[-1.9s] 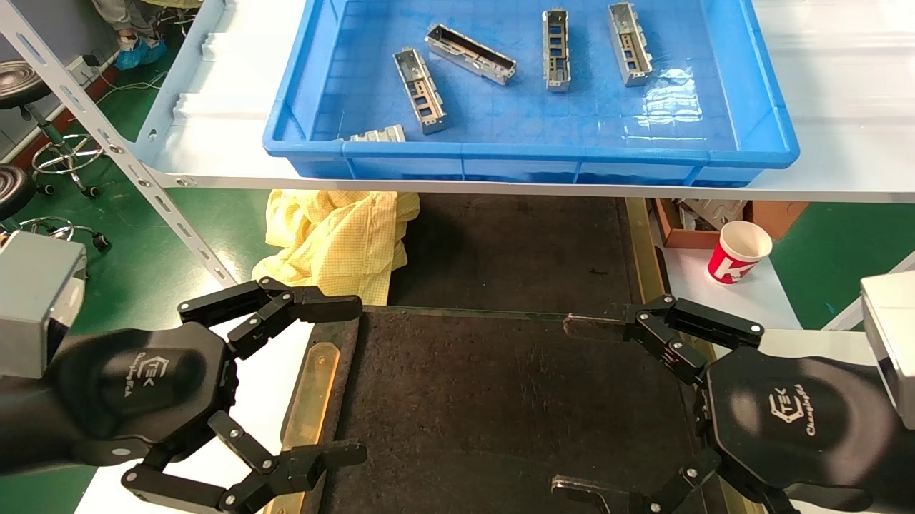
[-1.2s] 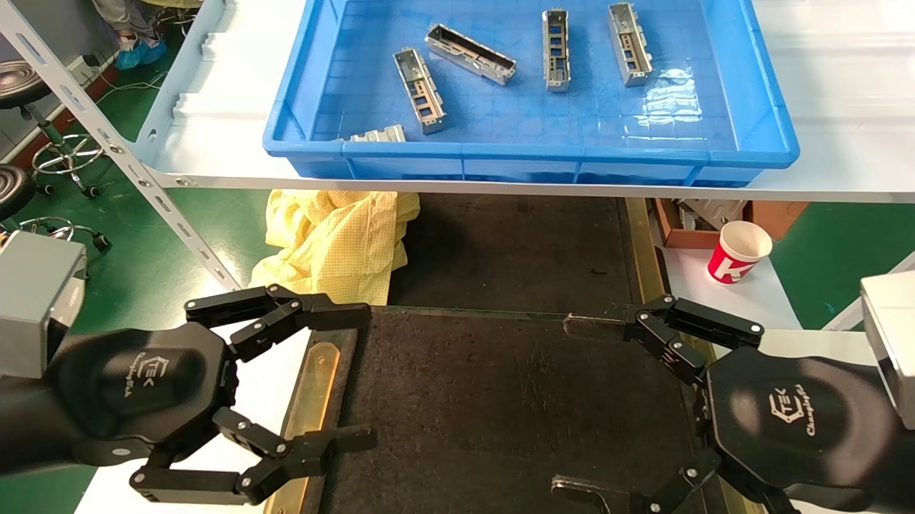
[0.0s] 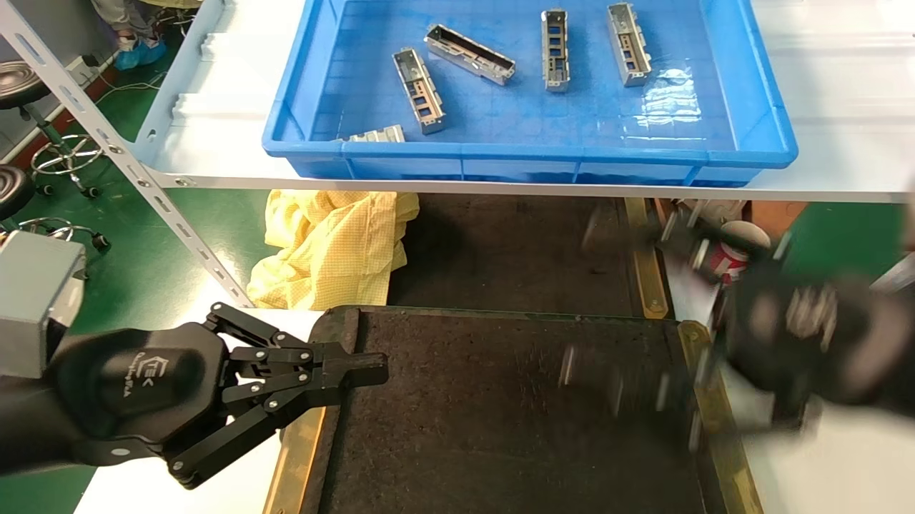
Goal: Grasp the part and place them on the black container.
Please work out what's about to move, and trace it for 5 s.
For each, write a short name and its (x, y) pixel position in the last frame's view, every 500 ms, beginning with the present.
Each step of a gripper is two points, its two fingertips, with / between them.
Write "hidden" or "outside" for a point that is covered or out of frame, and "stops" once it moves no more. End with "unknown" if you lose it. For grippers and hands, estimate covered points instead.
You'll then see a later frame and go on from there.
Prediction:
metal bracket: (631, 44) (631, 44) (631, 44) (631, 44) (630, 44) (625, 42) (621, 39) hidden (589, 61) (546, 232) (481, 329)
left gripper: (386, 361)/(386, 376) (386, 361)/(386, 376) (386, 361)/(386, 376) (386, 361)/(386, 376) (386, 361)/(386, 376) (386, 359)/(387, 377) (386, 358)/(387, 378) (383, 344)/(387, 396) (373, 322)/(380, 427) (361, 309)/(366, 448) (359, 307)/(363, 451)
right gripper: (590, 228)/(565, 366) (655, 0)/(613, 7) (643, 0)/(589, 26) (644, 14)/(580, 49) (659, 30)/(596, 56) (645, 36)/(601, 56) (632, 42)/(606, 56) (616, 18)/(599, 26) (603, 41)/(589, 68) (576, 211)/(568, 260) (498, 310)/(491, 350)

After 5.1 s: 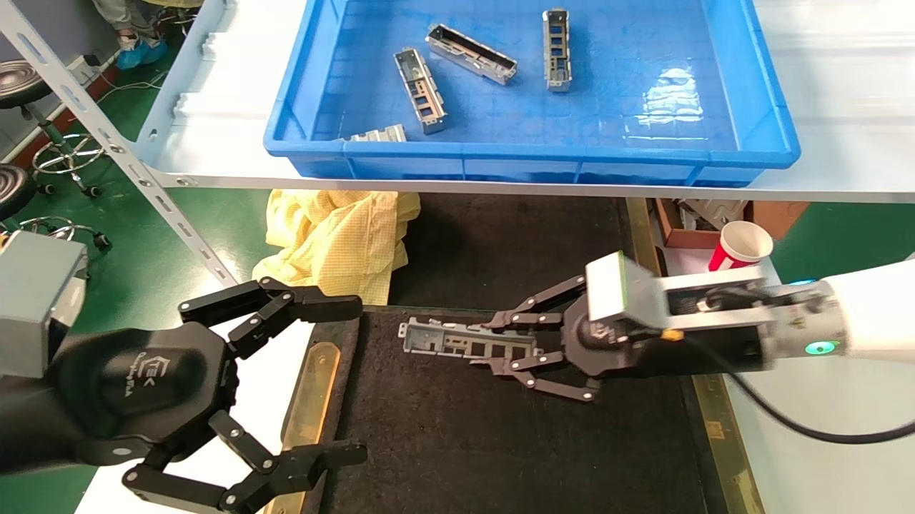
metal bracket: (467, 343) (443, 357) (418, 371) (399, 385) (400, 398) stops
right gripper: (480, 326)/(473, 361) (452, 342)/(445, 373) (424, 358)/(417, 386) (402, 374)/(395, 398) (403, 385)/(396, 411) (401, 384)/(394, 411) (404, 368)/(397, 409) (414, 326)/(405, 400) (424, 311)/(409, 403) (450, 296)/(428, 394) (487, 286)/(461, 391)

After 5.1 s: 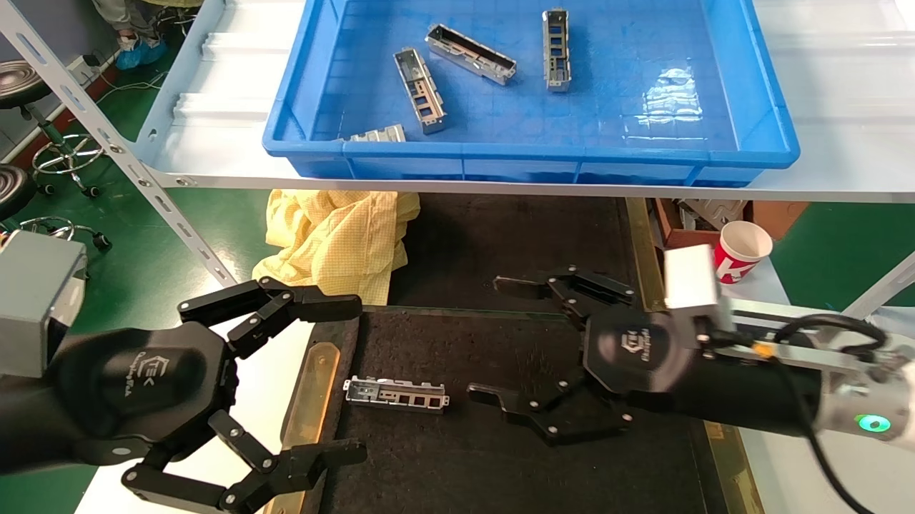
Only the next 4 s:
right gripper: (496, 284)/(469, 391) (539, 297)/(518, 428) (568, 336)/(558, 507) (567, 332)/(556, 500) (567, 328)/(555, 493) stops

